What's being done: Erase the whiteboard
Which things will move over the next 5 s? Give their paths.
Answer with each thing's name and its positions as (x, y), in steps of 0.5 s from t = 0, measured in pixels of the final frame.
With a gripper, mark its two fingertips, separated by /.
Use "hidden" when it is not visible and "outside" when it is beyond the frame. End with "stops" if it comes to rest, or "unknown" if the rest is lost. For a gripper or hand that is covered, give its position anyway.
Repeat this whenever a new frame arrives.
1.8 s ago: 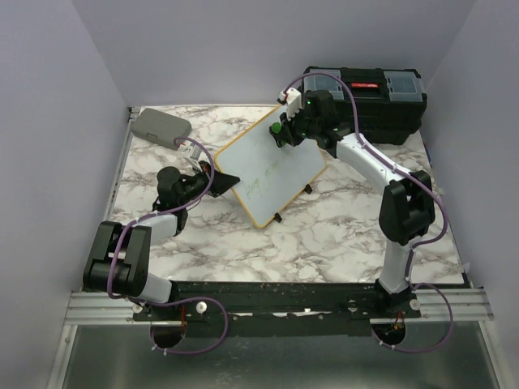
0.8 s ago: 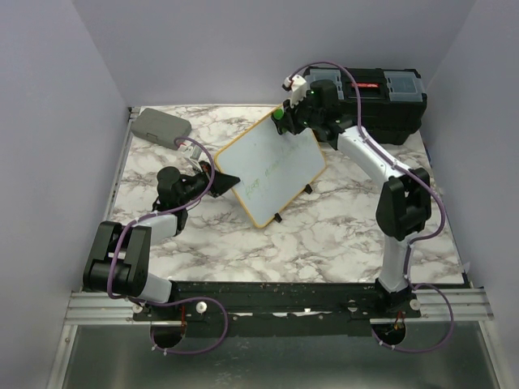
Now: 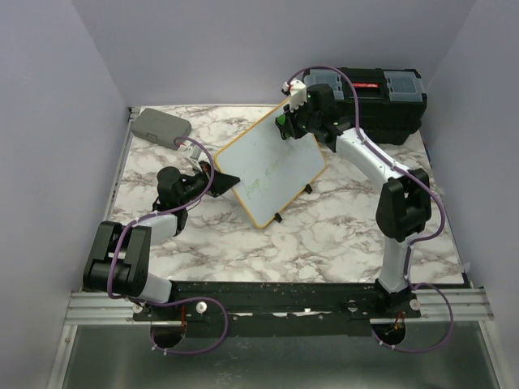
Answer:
robot's right gripper: (285, 127)/(286, 127) (280, 134)/(281, 134) (282, 132)/(283, 131) (284, 130)/(285, 130) (279, 136)/(280, 135) (279, 124)/(279, 124) (284, 134)/(284, 133) (283, 125)/(284, 124) (282, 123)/(283, 122) (286, 133)/(287, 132) (281, 121)/(282, 120)

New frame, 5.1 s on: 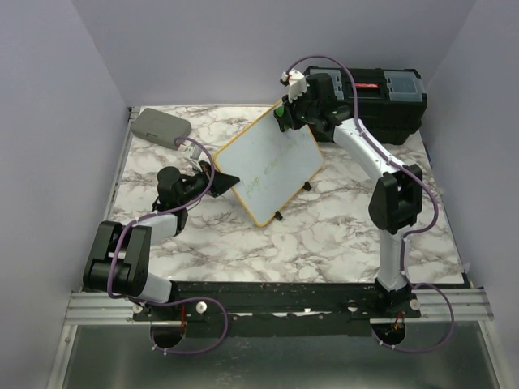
green and black eraser: (281, 117) (283, 127) (281, 130) (278, 114) (286, 129) (282, 121) (288, 115) (286, 125) (281, 116) (289, 119) (291, 127)
robot's right gripper: (281, 120)/(282, 120) (282, 131)/(283, 131) (281, 134)/(281, 133) (280, 117)/(281, 116) (287, 135)/(288, 134) (280, 126)/(281, 125) (289, 117)/(290, 117) (286, 130)/(287, 130) (279, 124)/(280, 123) (287, 118)/(288, 117) (291, 133)/(292, 132)

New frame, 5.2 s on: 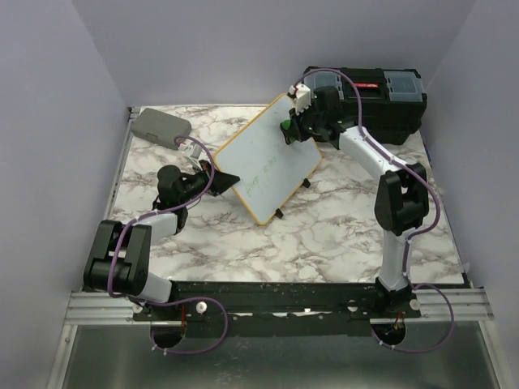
green and black eraser: (288, 130) (276, 118) (293, 113) (285, 126) (289, 125) (296, 121) (295, 112) (290, 104) (290, 109) (258, 134) (271, 127)
robot's right gripper: (286, 133)/(287, 133) (278, 120)/(279, 119) (292, 117)/(293, 117) (282, 132)/(283, 132) (287, 114)/(288, 114) (298, 119)/(299, 119) (291, 123)/(291, 123) (292, 106)/(293, 106) (288, 114)/(288, 113) (257, 139)/(257, 139) (253, 147)/(254, 146)

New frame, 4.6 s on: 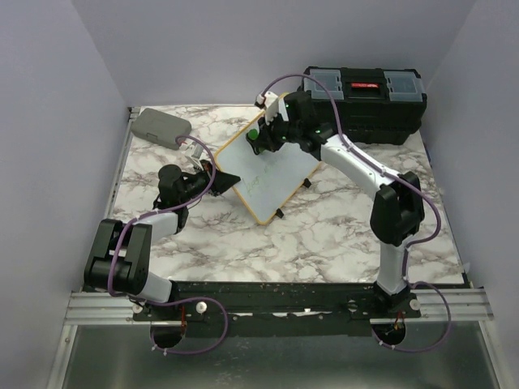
green and black eraser: (254, 139) (273, 125) (287, 114) (259, 133) (231, 158) (277, 130) (281, 143) (274, 157) (259, 170) (253, 173) (250, 174)
robot's left gripper: (241, 178)/(241, 178) (241, 177)/(241, 177) (241, 177)/(241, 177) (241, 177)/(241, 177) (241, 177)/(241, 177) (241, 177)/(241, 177) (241, 177)/(241, 177) (242, 177)/(245, 178) (236, 169)/(240, 170) (235, 168)/(236, 168) (233, 166)/(233, 166)
robot's right gripper: (254, 144)/(255, 143) (259, 140)/(259, 139) (289, 115)/(290, 115) (262, 135)/(263, 134) (230, 163)/(230, 162) (277, 132)/(278, 131) (283, 130)/(283, 130) (282, 158)/(282, 157) (269, 162)/(270, 161) (255, 173)/(255, 172) (249, 176)/(250, 175)

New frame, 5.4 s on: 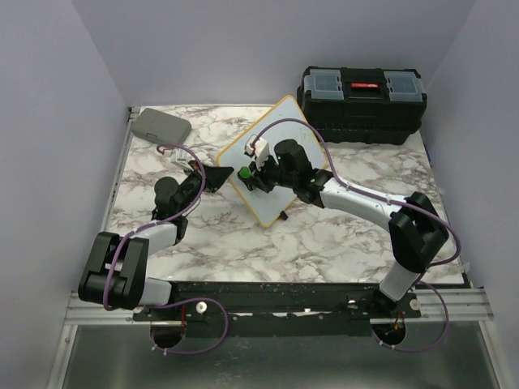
green and black eraser: (247, 177) (251, 195) (243, 180) (245, 183) (247, 191) (246, 190) (249, 193) (248, 186) (248, 180) (252, 186) (247, 177)
robot's right gripper: (247, 179)/(248, 178) (253, 200)/(253, 199) (245, 181)/(246, 180) (246, 185)/(247, 184) (250, 193)/(250, 192) (245, 187)/(246, 186) (251, 195)/(251, 194) (250, 185)/(250, 184) (249, 178)/(249, 178) (255, 191)/(255, 190) (248, 178)/(248, 177)

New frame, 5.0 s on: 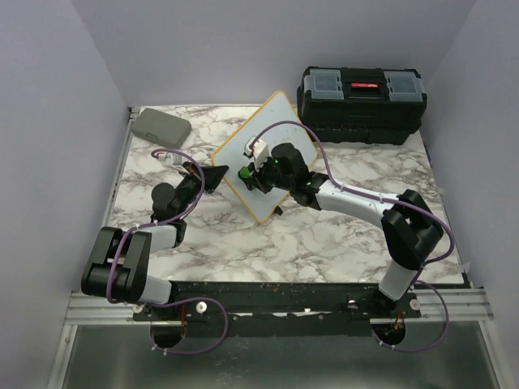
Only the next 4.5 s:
green and black eraser: (247, 177) (251, 183) (253, 186) (250, 175) (256, 183) (254, 176) (252, 174) (254, 189) (255, 182) (259, 188)
robot's right gripper: (248, 178)/(248, 177) (253, 185)/(253, 184) (255, 186)/(256, 185) (252, 176)/(253, 175) (257, 186)/(258, 185) (254, 177)/(254, 176) (254, 179)/(255, 179) (257, 190)/(257, 189) (258, 180)/(258, 180) (259, 189)/(260, 188)

